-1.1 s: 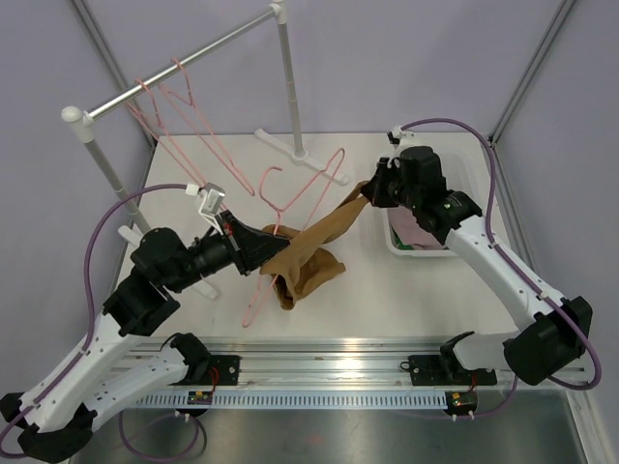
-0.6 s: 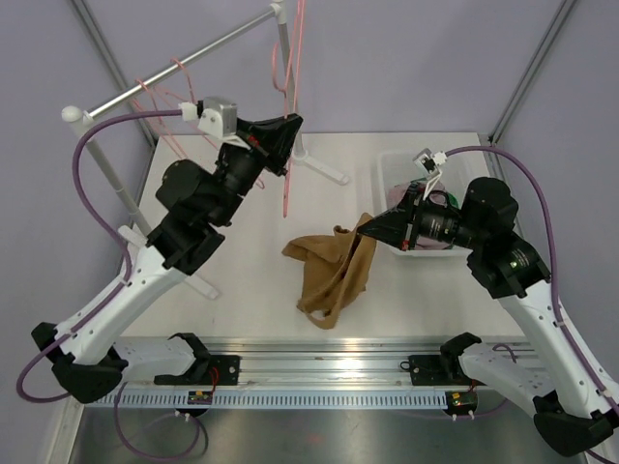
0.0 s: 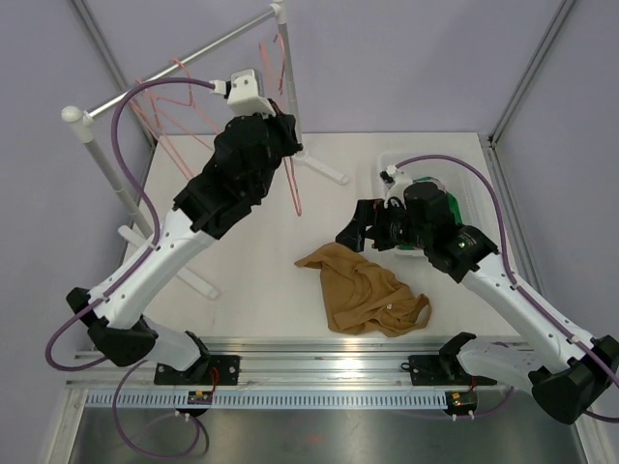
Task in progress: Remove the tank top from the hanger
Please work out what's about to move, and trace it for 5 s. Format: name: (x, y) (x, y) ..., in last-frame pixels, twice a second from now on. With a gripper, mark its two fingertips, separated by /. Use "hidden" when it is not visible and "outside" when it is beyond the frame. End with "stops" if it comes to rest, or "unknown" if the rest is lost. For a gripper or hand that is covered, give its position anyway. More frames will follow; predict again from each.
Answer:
brown tank top: (366, 293) (366, 293) (366, 293) (366, 293) (366, 293) (365, 294) (353, 269) (399, 161) (428, 198) (425, 207) (425, 205)
pink hanger: (283, 124) (248, 106) (228, 101) (233, 110) (230, 112) (226, 116) (226, 111) stops
robot's left gripper: (290, 117)/(290, 117) (252, 97)/(252, 97) (228, 95)/(228, 95) (226, 113)/(241, 94) (208, 95)/(233, 70) (191, 185)/(224, 180) (174, 250)/(209, 259) (168, 260)/(204, 263) (162, 262)/(197, 261) (145, 268)/(181, 258) (153, 257)/(194, 251)
robot's right gripper: (338, 238)/(365, 233) (344, 235)/(371, 230) (343, 244)/(369, 238) (338, 248)/(365, 242) (337, 279)/(367, 270) (349, 291)/(366, 284) (346, 248)/(346, 248) (425, 138)/(425, 138) (431, 185)/(431, 185) (412, 197)/(430, 201) (425, 169)/(464, 178)

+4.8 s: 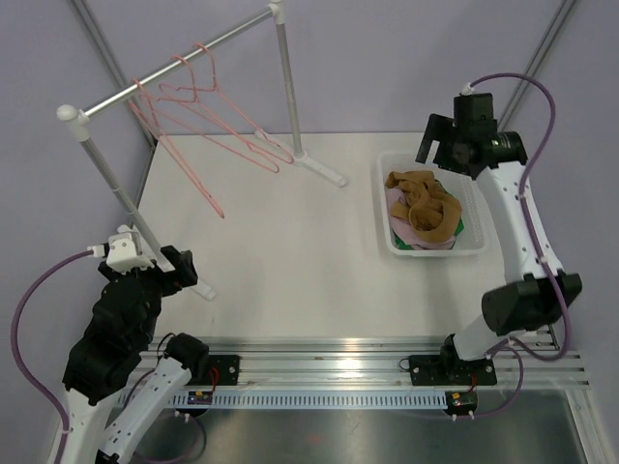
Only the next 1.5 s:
robot's left gripper: (149, 261)/(189, 251) (155, 257)/(196, 253) (141, 266)/(184, 261) (143, 270)/(184, 267)
robot's right gripper: (422, 159)/(458, 168) (435, 217)/(475, 221) (445, 252)/(485, 252) (449, 252)/(489, 254)

